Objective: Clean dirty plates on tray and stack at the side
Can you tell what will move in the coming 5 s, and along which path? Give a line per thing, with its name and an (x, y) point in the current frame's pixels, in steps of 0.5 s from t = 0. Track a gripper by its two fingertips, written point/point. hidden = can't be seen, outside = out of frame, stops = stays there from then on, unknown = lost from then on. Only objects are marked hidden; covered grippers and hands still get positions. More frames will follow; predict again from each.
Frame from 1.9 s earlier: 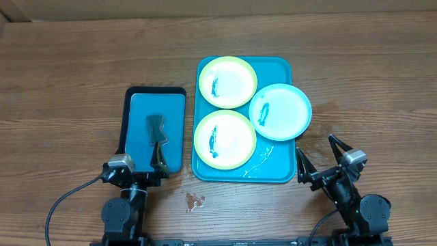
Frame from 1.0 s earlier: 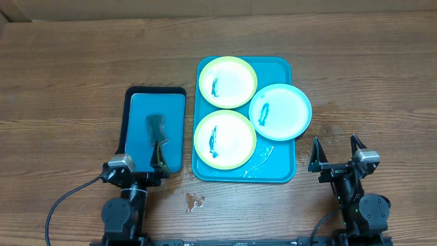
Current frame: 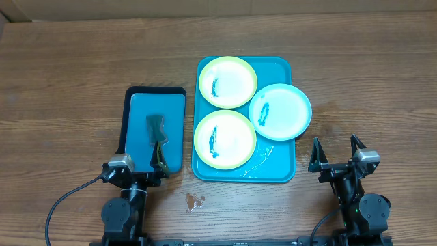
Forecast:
robot's left gripper: (124, 147)/(157, 143) (124, 147)/(157, 143) (137, 144)/(169, 145) (130, 132)/(166, 125) (140, 143)/(172, 136) (112, 155)/(150, 139) (108, 145)/(145, 128) (138, 144)/(157, 138) (157, 141)/(158, 141) (151, 137)/(162, 134) (156, 139)/(156, 139)
robot's right gripper: (316, 139)/(352, 136) (315, 139)/(351, 136) (306, 143)/(336, 136) (315, 113)/(350, 117) (277, 124)/(303, 127) (254, 147)/(267, 147) (254, 145)/(255, 145) stops

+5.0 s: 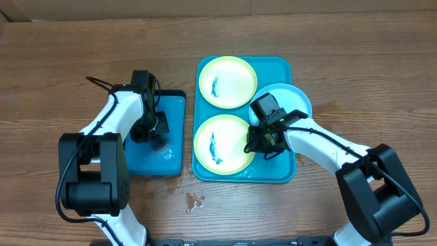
yellow-green plate: (224, 145) (230, 137) (230, 137) (230, 137) (230, 137) (230, 137) (228, 135) (231, 130) (231, 131) stops
light blue plate: (280, 112) (285, 108) (285, 108) (285, 108) (285, 108) (285, 108) (286, 107) stops
dark green sponge: (158, 136) (175, 122) (216, 133) (213, 140) (227, 142) (227, 149) (213, 139) (228, 125) (220, 127) (211, 128) (195, 131)
robot's left gripper: (156, 139)/(156, 139) (176, 118)/(176, 117) (228, 129)/(228, 129) (204, 138)/(204, 138) (233, 137)/(233, 137) (226, 154)/(226, 154) (203, 137)/(203, 137) (240, 125)/(240, 125) (245, 146)/(246, 146) (205, 136)/(205, 136) (196, 117)/(196, 117)

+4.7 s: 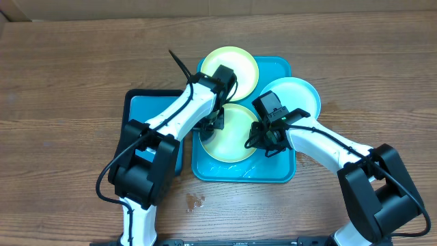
yellow-green plate: (229, 133) (230, 134) (230, 136) (224, 133) (210, 125) (161, 110) (151, 103) (152, 102) (153, 101) (152, 102) (150, 104)
dark green sponge: (208, 129) (187, 132) (165, 134) (160, 140) (161, 140) (161, 140) hidden hidden hidden hidden hidden
robot's left gripper: (200, 127)/(200, 127) (195, 110)/(195, 110) (145, 110)/(145, 110) (143, 142)/(165, 136) (101, 119)/(136, 102) (76, 135)/(118, 115) stops
robot's right gripper: (260, 142)/(260, 142) (261, 142)/(261, 142) (261, 143)/(262, 143) (263, 146)/(264, 146) (243, 121)/(244, 121) (200, 104)/(200, 104) (188, 101)/(188, 101) (190, 103)/(190, 103) (190, 103)/(190, 103) (188, 102)/(188, 102) (187, 102)/(187, 102)

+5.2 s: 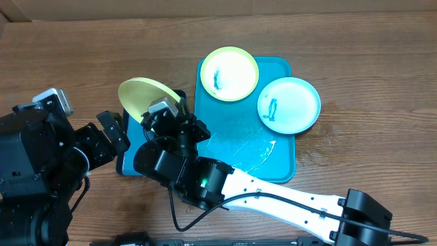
yellow-green plate: (150, 103) (153, 99) (158, 101) (212, 85) (350, 80) (358, 128) (350, 137) stops
light blue plate: (289, 105) (289, 105) (289, 105) (289, 105) (289, 105) (289, 105) (289, 105) (290, 105) (286, 107) (272, 116) (252, 135)
robot's left gripper: (77, 138)/(119, 118) (77, 138)/(119, 118) (77, 138)/(119, 118) (77, 138)/(119, 118) (77, 138)/(119, 118) (77, 138)/(119, 118) (77, 138)/(119, 118) (89, 133)/(132, 118) (102, 128)/(143, 117) (109, 130)/(145, 121) (122, 137)/(148, 128)
robot's right gripper: (187, 102)/(187, 102) (188, 100)/(188, 100) (187, 101)/(187, 101) (218, 88)/(218, 88) (394, 107)/(394, 107) (377, 163)/(377, 164) (348, 138)/(360, 149) (321, 97)/(336, 104) (320, 117)/(320, 117) (296, 123)/(297, 123) (281, 139)/(290, 142)

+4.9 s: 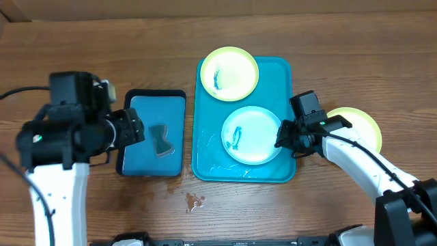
light blue plate: (252, 135) (252, 136) (253, 136) (253, 136) (252, 136) (252, 136) (244, 138) (240, 141) stops
dark green sponge: (161, 140) (161, 141) (160, 141) (156, 142) (159, 133) (174, 110) (222, 122) (228, 137) (230, 138) (238, 146) (223, 142)
robot's left gripper: (116, 136)/(143, 127) (143, 134)/(164, 128) (161, 147)/(161, 147) (154, 130)/(154, 129) (152, 150)/(152, 150) (177, 109)/(178, 109) (240, 125)/(240, 125) (221, 140)/(221, 140) (225, 135)/(225, 135) (244, 158)/(244, 158) (210, 143)/(211, 143)
robot's right gripper: (280, 138)/(289, 141) (286, 132)/(295, 135) (287, 134)/(297, 137) (295, 131)/(305, 134) (285, 132)/(294, 133) (279, 137)/(281, 137) (272, 141)/(272, 141) (270, 142)/(271, 142) stops

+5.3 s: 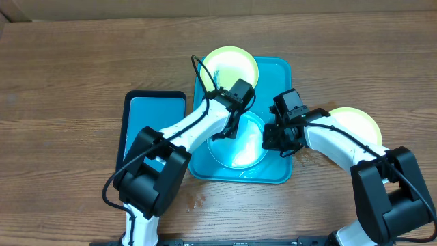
light blue plate: (238, 139) (238, 141) (239, 143) (239, 143) (239, 142) (239, 142) (239, 142) (239, 142) (240, 142) (224, 132) (159, 120)
dark green sponge: (223, 131) (221, 136) (218, 142) (219, 140) (237, 139) (222, 141) (205, 134) (166, 121) (157, 143) (159, 147) (159, 147)
robot's left gripper: (215, 129)/(215, 129) (254, 133)/(254, 133) (228, 149)/(229, 149) (213, 144)/(213, 144) (253, 150)/(253, 150) (222, 152)/(222, 152) (209, 131)/(209, 131) (152, 119)/(153, 119) (150, 145)/(161, 142) (133, 120)/(161, 111) (98, 126)/(143, 113)
robot's right gripper: (268, 144)/(268, 144) (270, 144)/(270, 144) (270, 143)/(270, 143) (269, 143)/(269, 143) (270, 143)/(270, 143) (270, 143)/(270, 143) (270, 143)/(270, 143) (271, 144)/(271, 144) (274, 148)/(274, 148) (257, 120)/(257, 120) (196, 111)/(196, 111)

